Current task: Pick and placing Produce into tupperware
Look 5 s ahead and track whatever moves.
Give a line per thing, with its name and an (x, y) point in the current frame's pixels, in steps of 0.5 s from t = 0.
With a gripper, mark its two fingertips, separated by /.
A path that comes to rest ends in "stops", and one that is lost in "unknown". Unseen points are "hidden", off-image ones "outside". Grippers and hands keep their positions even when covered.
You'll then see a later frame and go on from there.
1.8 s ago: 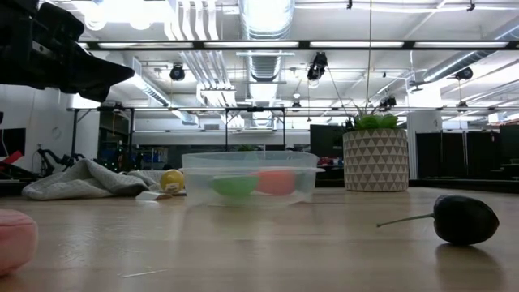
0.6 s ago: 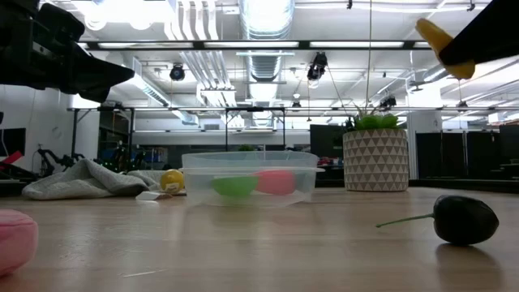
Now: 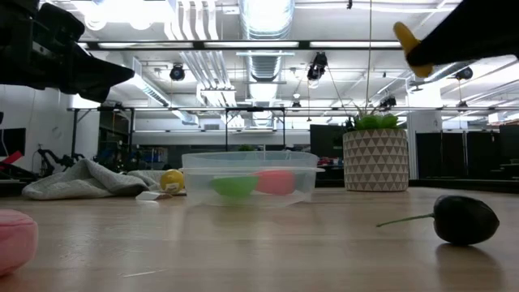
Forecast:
small yellow-orange pepper: (414, 50) (414, 34) (416, 11) hidden (345, 4) (305, 48) (276, 95) (276, 136) (278, 152) (280, 171) (279, 185)
robot's right gripper: (408, 63)/(409, 63) (410, 45)/(410, 45) (412, 19)/(412, 19) outside (352, 3)/(352, 3) (305, 56)/(305, 56) (276, 101)/(276, 101) (284, 144)/(284, 144) (290, 167)/(290, 167) stops

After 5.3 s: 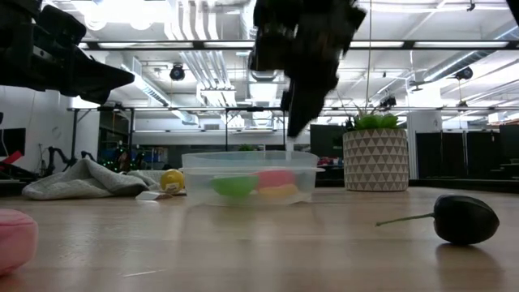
robot's left gripper: (132, 84)/(132, 84) (132, 84)/(132, 84) (132, 84)/(132, 84) (132, 84)/(132, 84) (132, 84)/(132, 84) (132, 86)/(132, 86) (132, 75)/(132, 75) (131, 67)/(131, 67) stops
robot's right gripper: (293, 127)/(291, 133) outside outside outside outside/(405, 17) (373, 61)/(405, 96) (463, 150)/(474, 158) (436, 187)/(449, 182) (437, 220)/(449, 210) (451, 247)/(461, 232) (461, 250)/(468, 236)

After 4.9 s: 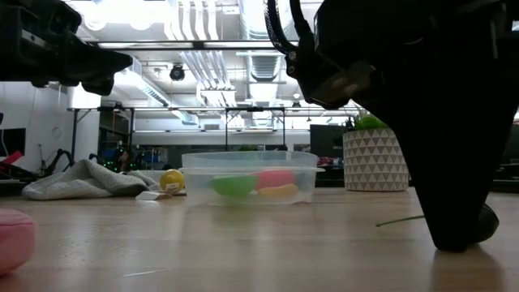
dark fruit with green stem: (465, 220) (465, 219) (450, 198) (435, 178) (251, 101) (231, 119) (255, 136) (279, 154) (288, 179) (296, 187) (296, 187)
robot's right gripper: (460, 250)/(468, 235) (467, 247)/(470, 240) (492, 251)/(489, 244) (416, 194)/(419, 197) (239, 108)/(251, 114) (223, 126)/(232, 129) (261, 143)/(268, 144) (275, 145)/(281, 146) (271, 145)/(283, 147) (206, 63)/(217, 67) outside

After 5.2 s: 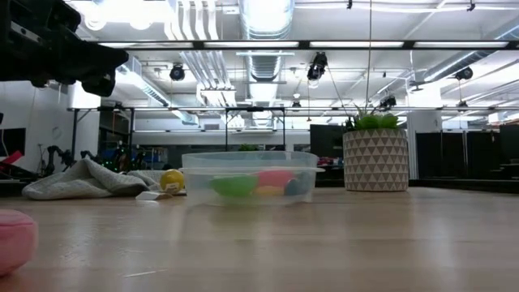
robot's left gripper: (126, 63)/(126, 63) (138, 72)/(138, 72) (147, 55)/(148, 51) (160, 33)/(167, 23) (173, 46)/(180, 44) (177, 77)/(191, 72) (165, 117)/(184, 115) (166, 135)/(188, 136) (163, 146)/(187, 148) (160, 163)/(184, 167) (157, 177)/(181, 183)
robot's right gripper: outside (335, 7)/(330, 15) (324, 43)/(324, 48) (324, 48)/(324, 52) (324, 48)/(324, 53) (324, 48)/(324, 54) (329, 73)/(329, 77) (334, 86)/(333, 90) (346, 110)/(344, 113) stops

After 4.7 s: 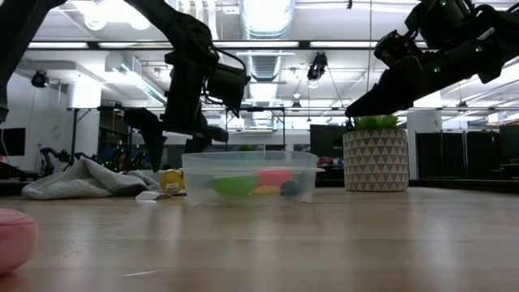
yellow lemon: (172, 182) (175, 182) (178, 182) (178, 182) (179, 182) (193, 164) (216, 135) (240, 105) (244, 94) (235, 117) (231, 142)
robot's left gripper: (157, 169)/(181, 174) (157, 181)/(181, 187) (166, 182)/(190, 187) (168, 182)/(191, 186) (170, 182)/(188, 186) (173, 177)/(188, 180) (197, 139)/(213, 136) (242, 93)/(252, 82) (246, 96)/(255, 84) (233, 124)/(241, 115) (227, 159)/(236, 154)
robot's right gripper: (346, 111)/(345, 114) (348, 113)/(346, 116) (348, 114)/(346, 117) (349, 116)/(347, 118) (350, 118)/(348, 121) (352, 121)/(349, 123) (351, 120)/(349, 123) (343, 104)/(342, 108) (327, 70)/(329, 75) stops

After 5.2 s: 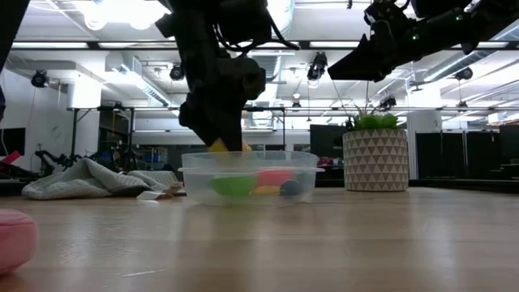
yellow lemon: (230, 151) (230, 163) (224, 175) (220, 178) stops
robot's left gripper: (226, 157)/(235, 153) (226, 157)/(237, 150) (226, 156)/(237, 150) (228, 139)/(235, 131) (153, 56)/(153, 40) (49, 66)/(25, 51) outside outside outside outside outside

